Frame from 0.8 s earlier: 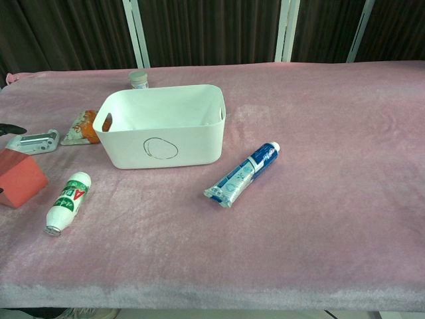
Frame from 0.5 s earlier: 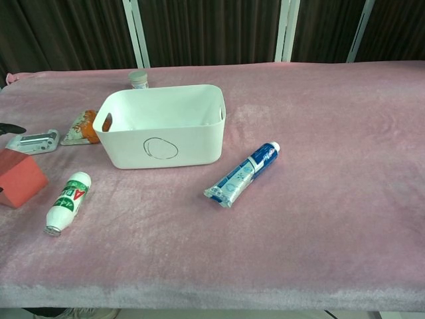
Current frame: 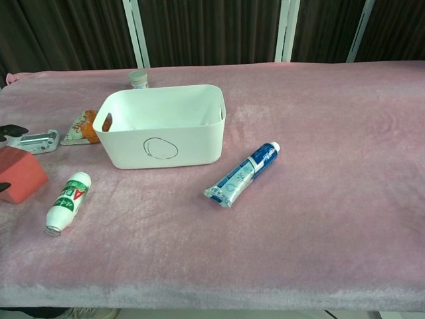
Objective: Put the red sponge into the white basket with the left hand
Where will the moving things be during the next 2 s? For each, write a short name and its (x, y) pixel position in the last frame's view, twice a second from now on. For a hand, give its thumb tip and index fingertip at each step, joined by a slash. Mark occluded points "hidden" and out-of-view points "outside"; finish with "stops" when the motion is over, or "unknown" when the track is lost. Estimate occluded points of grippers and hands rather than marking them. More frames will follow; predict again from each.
red sponge cube: (15, 174) (7, 129) (57, 73) (128, 73) (172, 105)
left robot hand: (11, 185)/(28, 131) (3, 141)/(16, 96) (57, 86)/(66, 41) (122, 82)/(128, 21) (114, 97)/(121, 23)

